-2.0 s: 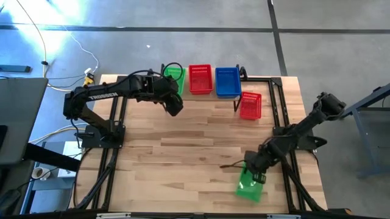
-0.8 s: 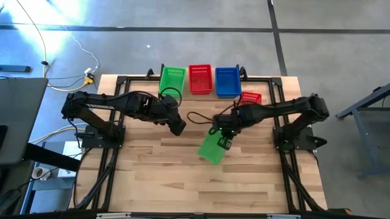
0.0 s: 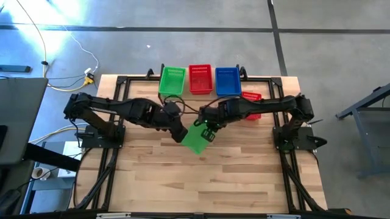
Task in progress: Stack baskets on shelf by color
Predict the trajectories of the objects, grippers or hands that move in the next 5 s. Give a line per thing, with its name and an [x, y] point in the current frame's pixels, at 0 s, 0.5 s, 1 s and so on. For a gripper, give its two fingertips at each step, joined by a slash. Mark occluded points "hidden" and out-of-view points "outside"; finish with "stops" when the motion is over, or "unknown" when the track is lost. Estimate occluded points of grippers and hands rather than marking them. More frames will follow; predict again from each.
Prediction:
green plastic basket: [197, 138] [197, 136] [197, 138] [195, 137] [192, 135] [189, 132] [186, 130] [178, 106] [170, 78] [170, 71] [171, 73]
robot's left gripper: [177, 121]/[181, 126] [181, 127]/[185, 131] [182, 127]/[187, 132] [183, 127]/[187, 132] [185, 128]/[185, 129] [185, 129]/[185, 129] [179, 122]/[179, 122] [171, 102]/[171, 102] [161, 78]/[161, 78] [162, 72]/[162, 72] [163, 75]/[163, 75]
robot's right gripper: [209, 125]/[209, 125] [208, 124]/[208, 124] [209, 125]/[209, 125] [206, 125]/[206, 125] [206, 126]/[206, 126] [205, 129]/[206, 127] [210, 119]/[213, 115] [214, 112]/[217, 108] [216, 101]/[219, 97] [218, 94]/[221, 90] [218, 95]/[221, 90]

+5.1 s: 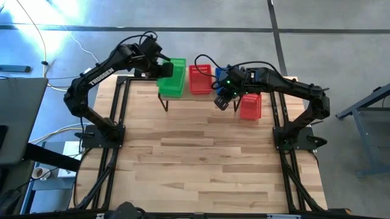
robot's left gripper: [163, 76]/[163, 76] [161, 77]/[161, 77] [162, 78]/[162, 78] [163, 79]/[163, 79] [162, 79]/[164, 79] [160, 77]/[163, 77] [153, 77]/[156, 77] [154, 78]/[157, 80] stops
robot's right gripper: [218, 95]/[221, 90] [219, 96]/[222, 92] [219, 96]/[222, 92] [219, 96]/[222, 91] [219, 96]/[222, 92] [219, 96]/[222, 91] [221, 97]/[224, 93] [231, 101]/[235, 98] [245, 97]/[251, 95] [261, 98]/[267, 98] [258, 101]/[263, 101]

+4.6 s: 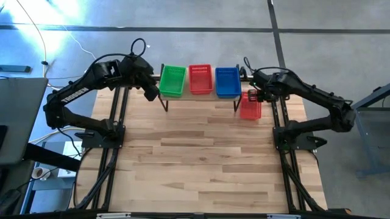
red plastic basket: [250, 106] [250, 106] [250, 106] [250, 106] [250, 105] [255, 97] [259, 84] [249, 66] [239, 48] [219, 40] [209, 44]
robot's right gripper: [261, 99]/[266, 98] [258, 102]/[263, 102] [257, 106]/[262, 106] [257, 108]/[261, 108] [257, 109]/[257, 109] [262, 101]/[262, 101] [271, 89]/[271, 89] [273, 71]/[273, 71] [257, 54]/[257, 54] [227, 44]/[227, 44] [216, 48]/[216, 48]

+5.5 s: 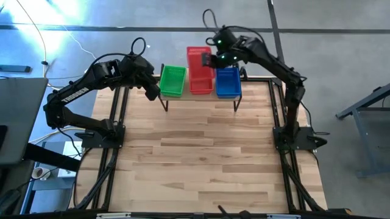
red plastic basket: [200, 63] [200, 70] [200, 74] [200, 75] [200, 75] [200, 77] stops
robot's left gripper: [155, 78]/[157, 81] [155, 79]/[157, 81] [155, 79]/[157, 81] [155, 79]/[157, 81] [155, 79]/[157, 81] [155, 79]/[157, 81] [155, 79]/[157, 81] [154, 78]/[157, 81] [144, 76]/[148, 78] [143, 76]/[146, 77] [147, 79]/[149, 80]
robot's right gripper: [210, 65]/[210, 65] [210, 74]/[210, 74] [210, 75]/[210, 75] [210, 76]/[210, 76] [209, 77]/[209, 77] [208, 77]/[209, 77] [210, 71]/[214, 71] [224, 70]/[228, 69] [228, 67]/[231, 65] [244, 62]/[248, 60] [249, 80]/[254, 79]

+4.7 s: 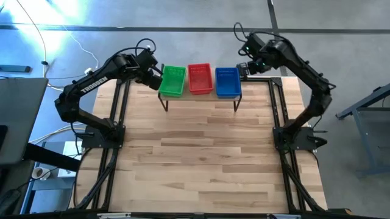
robot's left gripper: [145, 77]/[148, 79] [147, 80]/[150, 81] [150, 82]/[153, 83] [154, 86]/[156, 87] [158, 87]/[161, 89] [154, 83]/[156, 84] [150, 81]/[153, 82] stops
robot's right gripper: [252, 69]/[256, 68] [244, 85]/[248, 84] [239, 87]/[243, 87] [240, 88]/[243, 87] [240, 88]/[244, 87] [242, 81]/[246, 80] [223, 68]/[226, 67] [209, 62]/[212, 60] [205, 84]/[208, 80] [202, 94]/[203, 90] [203, 92]/[204, 88]

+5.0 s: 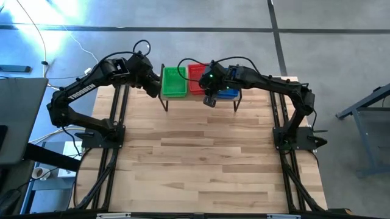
robot's left gripper: [151, 81]/[153, 83] [151, 81]/[153, 83] [150, 81]/[152, 83] [149, 87]/[150, 90] [151, 107]/[152, 110] [153, 114]/[153, 117] stops
robot's right gripper: [203, 92]/[204, 88] [203, 95]/[204, 91] [204, 91]/[205, 87] [207, 92]/[208, 88] [215, 80]/[217, 76] [233, 77]/[234, 73] [254, 93]/[255, 89] [260, 110]/[259, 106] [245, 121]/[245, 118] stops

